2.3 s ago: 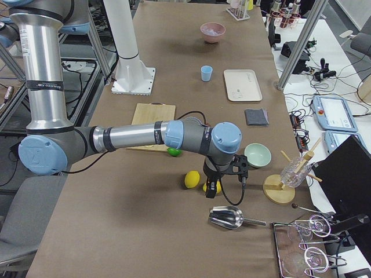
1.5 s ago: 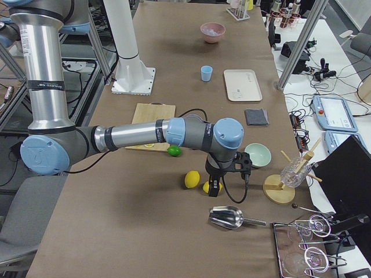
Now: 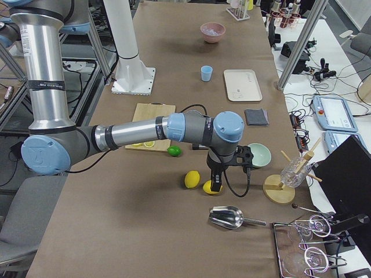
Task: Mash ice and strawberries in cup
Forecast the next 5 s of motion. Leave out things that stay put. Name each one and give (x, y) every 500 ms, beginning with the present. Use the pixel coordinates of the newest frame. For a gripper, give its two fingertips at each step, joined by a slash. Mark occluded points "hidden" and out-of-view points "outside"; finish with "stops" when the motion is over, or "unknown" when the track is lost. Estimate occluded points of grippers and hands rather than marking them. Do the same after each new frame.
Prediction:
robot's left gripper: outside outside outside outside outside outside outside outside (211, 7)/(214, 12) (209, 20)/(213, 25) (210, 24)/(214, 28)

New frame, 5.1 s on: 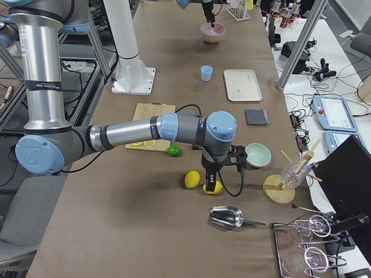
clear ice cube: (207, 32) (207, 32) (207, 32) (207, 32) (207, 32) (207, 32) (207, 32) (207, 32) (206, 32) (211, 29) (217, 25)
robot's left gripper: (210, 25)/(214, 29) (208, 28)/(211, 33) (207, 31)/(210, 34) (206, 31)/(209, 34) (206, 31)/(209, 34) (206, 31)/(208, 34) (205, 33)/(207, 36) (205, 33)/(207, 36) (205, 34)/(206, 36) (206, 33)/(207, 35) (213, 23)/(214, 24)

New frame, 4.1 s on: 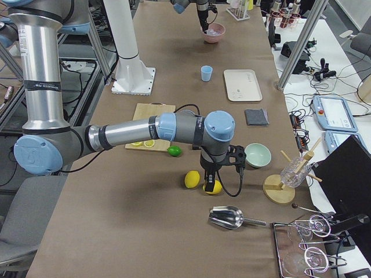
clear ice cube: (206, 32) (212, 28) (218, 24) (221, 27) (213, 49) (210, 58) (208, 65) hidden hidden hidden hidden
robot's left gripper: (205, 34)/(206, 36) (207, 32)/(208, 34) (215, 22)/(216, 23) (223, 27)/(224, 27) (214, 50)/(216, 51) (209, 62)/(211, 63) (208, 67)/(209, 68) (208, 67)/(210, 69) (211, 57)/(215, 61) (216, 33)/(217, 40) (216, 19)/(218, 25)

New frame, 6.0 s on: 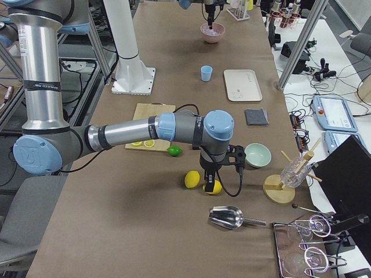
clear ice cube: (207, 32) (207, 32) (207, 32) (207, 32) (207, 32) (207, 32) (207, 32) (207, 32) (209, 28) (212, 24) (221, 23)
robot's left gripper: (214, 24)/(212, 31) (211, 26)/(208, 32) (210, 25)/(207, 30) (210, 27)/(208, 32) (210, 28)/(207, 33) (209, 29)/(206, 34) (209, 30)/(207, 34) (209, 32)/(207, 34) (208, 32)/(207, 34) (212, 26)/(211, 27) (222, 22)/(222, 23)

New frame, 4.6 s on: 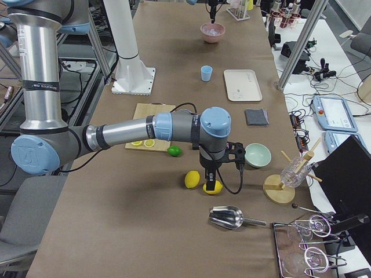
clear ice cube: (213, 23) (224, 23) (219, 39) (213, 56) (209, 64) (208, 67) hidden hidden hidden hidden hidden
robot's left gripper: (214, 24)/(214, 25) (225, 23)/(226, 24) (223, 41)/(224, 42) (214, 59)/(215, 60) (210, 66)/(210, 67) (208, 67)/(209, 69) (209, 62)/(210, 66) (215, 45)/(215, 51) (216, 28)/(216, 35) (214, 21)/(215, 28) (214, 22)/(216, 28)

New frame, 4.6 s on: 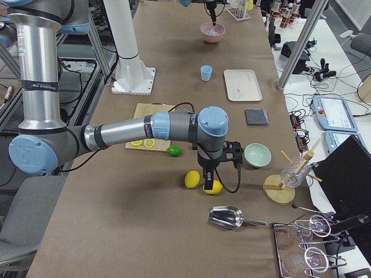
robot's left gripper: (213, 21)/(215, 27) (214, 23)/(217, 29) (214, 25)/(216, 31) (212, 29)/(215, 35) (211, 29)/(214, 35) (211, 28)/(213, 34) (214, 24)/(216, 30) (215, 27)/(214, 33) (215, 30)/(210, 35) (217, 29)/(210, 33) (221, 25)/(212, 29)
robot's right gripper: (207, 166)/(208, 187) (207, 166)/(208, 187) (206, 167)/(207, 188) (205, 167)/(206, 189) (204, 167)/(205, 188) (203, 167)/(204, 188) (203, 166)/(203, 187) (201, 168)/(201, 189) (196, 172)/(195, 193) (191, 175)/(188, 197) (189, 176)/(187, 198)

